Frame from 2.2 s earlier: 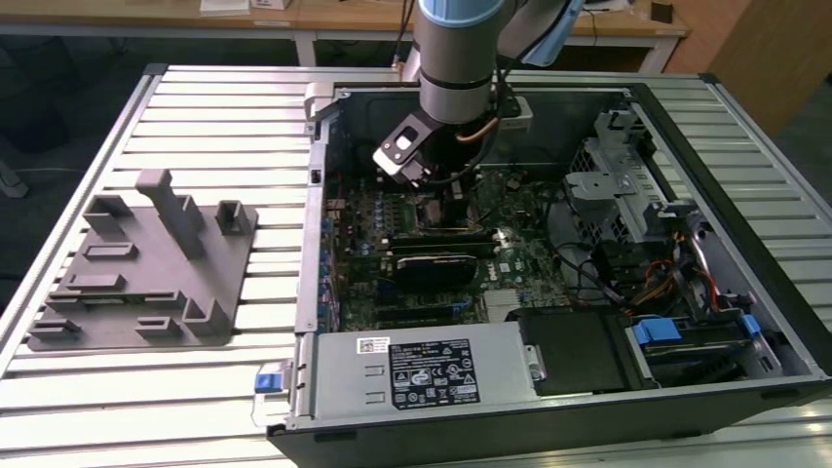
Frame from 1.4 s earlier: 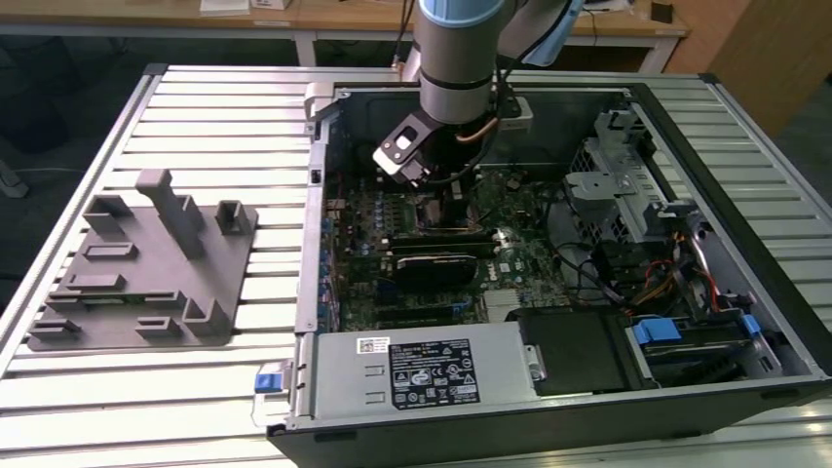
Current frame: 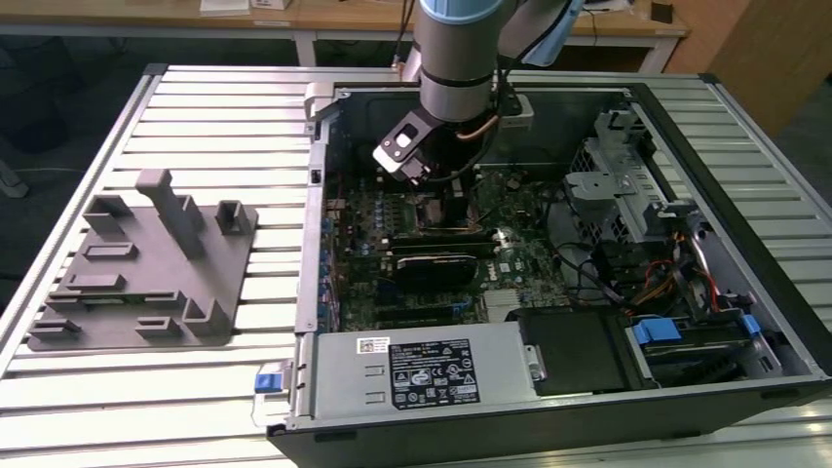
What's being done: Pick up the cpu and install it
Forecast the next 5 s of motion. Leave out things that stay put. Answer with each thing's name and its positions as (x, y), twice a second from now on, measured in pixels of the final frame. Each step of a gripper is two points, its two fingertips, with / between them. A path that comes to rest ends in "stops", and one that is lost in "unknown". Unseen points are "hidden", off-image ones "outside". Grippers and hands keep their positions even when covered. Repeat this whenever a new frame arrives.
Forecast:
gripper: (447, 226)/(442, 199) (448, 222)/(443, 195) (448, 220)/(443, 193) (448, 220)/(443, 195) (447, 216)/(444, 200) stops

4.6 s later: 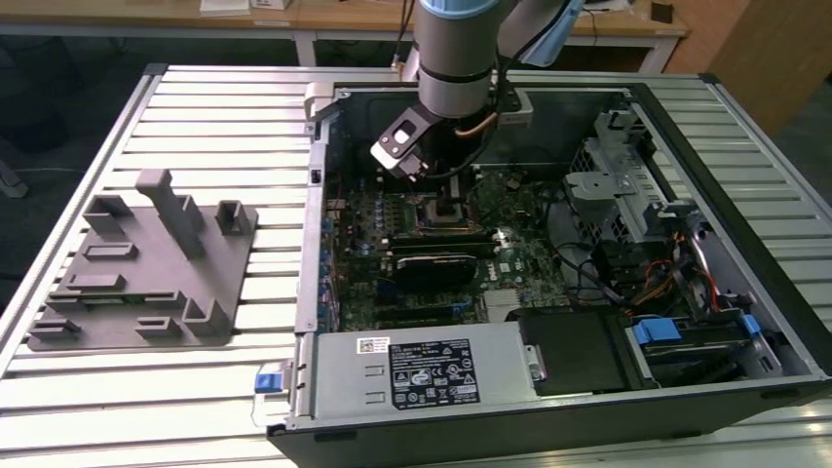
gripper: (443, 212)/(443, 212) (443, 213)/(443, 213) (443, 213)/(443, 213) (444, 210)/(444, 209) (445, 202)/(445, 202) (446, 194)/(446, 194) (448, 185)/(448, 184) (449, 179)/(448, 179) stops

